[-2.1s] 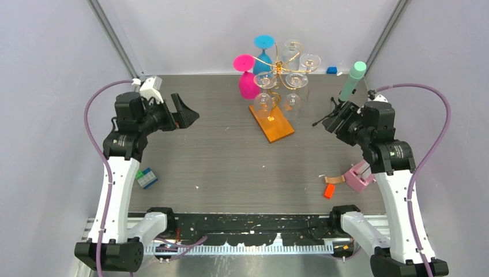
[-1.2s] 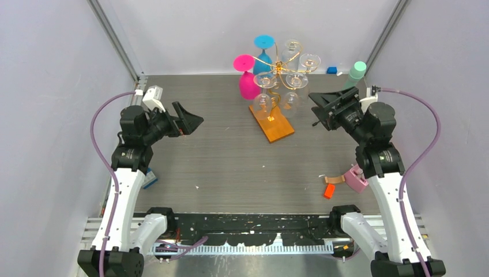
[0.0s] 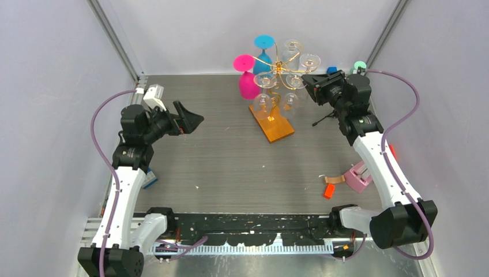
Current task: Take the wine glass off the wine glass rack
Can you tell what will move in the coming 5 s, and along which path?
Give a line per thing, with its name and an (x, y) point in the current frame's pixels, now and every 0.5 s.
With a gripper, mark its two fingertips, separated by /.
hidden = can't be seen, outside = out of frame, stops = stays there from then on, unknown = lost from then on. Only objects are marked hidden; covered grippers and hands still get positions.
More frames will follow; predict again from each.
clear wine glass: (293, 96) (293, 98) (292, 97) (287, 93) (289, 91) (301, 93) (307, 104) (286, 135) (271, 148) (265, 145) (260, 145)
robot's left gripper: (185, 118)/(202, 117) (183, 117)/(201, 117) (182, 118)/(200, 117) (181, 118)/(200, 117) (181, 119)/(200, 118) (186, 118)/(203, 119) (202, 121)/(215, 129) (243, 130)/(251, 146) (256, 127)/(264, 145) (268, 131)/(272, 145) (272, 134)/(273, 138)
robot's right gripper: (304, 77)/(305, 81) (305, 78)/(305, 78) (302, 77)/(302, 77) (293, 76)/(293, 76) (296, 70)/(297, 70) (310, 70)/(310, 71) (321, 83)/(321, 84) (292, 122)/(292, 122) (278, 125)/(278, 125) (274, 122)/(274, 122) (271, 121)/(271, 121)

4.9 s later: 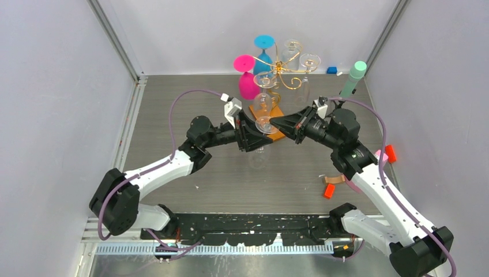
clear wine glass: (261, 145) (258, 144) (231, 122) (222, 119) (216, 119) (220, 123) (234, 130) (248, 138) (295, 149) (317, 157) (322, 158)
robot's left gripper: (271, 132)/(272, 139) (269, 131)/(270, 132) (230, 101)/(231, 102) (205, 98)/(206, 98) (204, 101)/(204, 100) (204, 106)/(204, 102) (199, 119)/(202, 109) (181, 140)/(197, 135) (170, 144)/(195, 144) (175, 144)/(200, 147) (175, 144)/(199, 147)
robot's right gripper: (271, 121)/(271, 121) (272, 114)/(272, 128) (268, 123)/(270, 133) (241, 127)/(242, 134) (231, 124)/(230, 127) (230, 122)/(229, 123) (229, 122)/(229, 123) (250, 137)/(251, 138) (296, 149)/(298, 149) (311, 157)/(312, 157) (318, 151)/(322, 152)

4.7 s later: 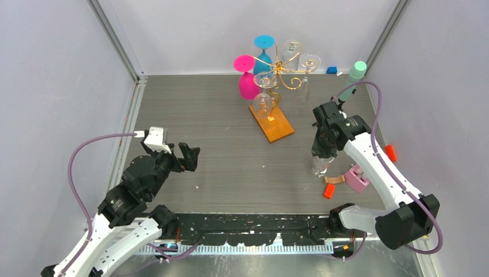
robot's left gripper: (175, 144)/(199, 147) (177, 144)/(201, 148) (184, 142)/(208, 145) (214, 118)/(236, 119) (236, 87)/(248, 81) (238, 78)/(251, 73) (205, 93)/(223, 90) (195, 107)/(216, 106) (191, 109)/(214, 109) stops
robot's right gripper: (317, 155)/(318, 156) (317, 151)/(326, 154) (321, 135)/(335, 140) (312, 129)/(323, 134) (295, 123)/(300, 130) (275, 94)/(280, 106) (264, 82)/(270, 93) (266, 77)/(272, 89) (272, 81)/(272, 82) (271, 80)/(271, 80) (268, 81)/(268, 81)

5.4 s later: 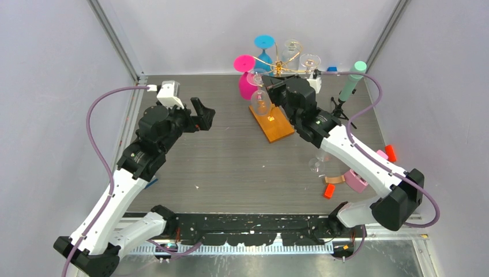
clear wine glass: (260, 94) (262, 84) (267, 88) (272, 95) (266, 116) (259, 124) (253, 131) (247, 138) (235, 122) (223, 114) (215, 112)
robot's left gripper: (191, 110)/(213, 110) (191, 111)/(213, 110) (191, 111)/(213, 110) (192, 112)/(215, 111) (214, 114)/(233, 119) (246, 114)/(252, 130) (258, 126)/(259, 133) (259, 126)/(259, 127) (238, 102)/(239, 103) (213, 91)/(213, 91) (204, 92)/(204, 91)
robot's right gripper: (264, 78)/(264, 78) (267, 69)/(267, 69) (275, 71)/(275, 71) (280, 76)/(280, 76) (274, 98)/(274, 98) (264, 114)/(264, 114) (261, 115)/(261, 115) (260, 108)/(260, 120) (273, 113)/(272, 127) (245, 125)/(247, 134) (234, 123)/(235, 128)

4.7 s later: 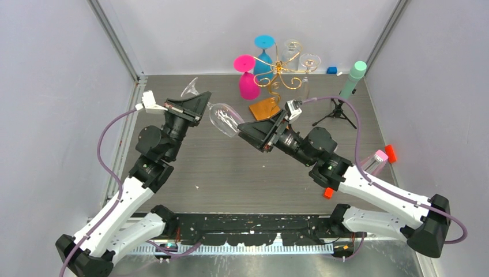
clear wine glass: (218, 112) (213, 112) (213, 111) (223, 113) (244, 118) (280, 137) (290, 146) (294, 151) stops
robot's left gripper: (207, 92)/(208, 92) (202, 91)/(202, 91) (201, 92)/(201, 92) (200, 102)/(202, 93) (205, 123)/(220, 122) (198, 128)/(218, 132) (192, 130)/(215, 135) (192, 131)/(215, 135) (191, 132)/(214, 135) (189, 133)/(211, 136) (192, 129)/(215, 129)
robot's right gripper: (239, 125)/(240, 132) (231, 119)/(231, 123) (228, 117)/(228, 118) (230, 116)/(230, 116) (251, 120)/(251, 120) (280, 143)/(281, 143) (283, 148)/(284, 148) (288, 152)/(289, 152) (291, 152)/(292, 152) (289, 149)/(297, 149) (292, 133)/(301, 134)

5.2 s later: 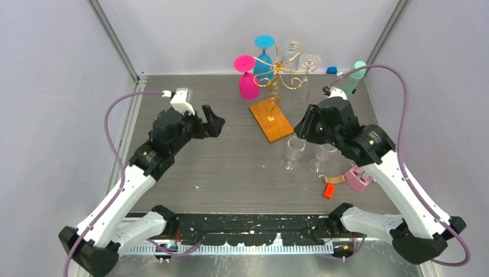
pink wine glass: (248, 78) (248, 78) (247, 78) (246, 79) (247, 76) (247, 70) (247, 65) (257, 73) (242, 80) (225, 86) (220, 105)
robot's left gripper: (201, 119)/(223, 119) (216, 75)/(230, 67) (233, 71)/(239, 65) (236, 68)/(240, 62) (240, 62)/(240, 62) (238, 57)/(238, 57) (240, 53)/(241, 52) (249, 60)/(249, 60) (234, 68)/(234, 68) (206, 78)/(205, 78) (192, 98)/(191, 98)
robot's right gripper: (296, 129)/(304, 131) (294, 134)/(301, 137) (295, 134)/(302, 137) (294, 134)/(301, 137) (295, 134)/(301, 137) (295, 134)/(301, 137) (295, 135)/(302, 138) (295, 135)/(303, 138) (287, 132)/(299, 138) (266, 121)/(274, 128) (242, 116)/(244, 117)

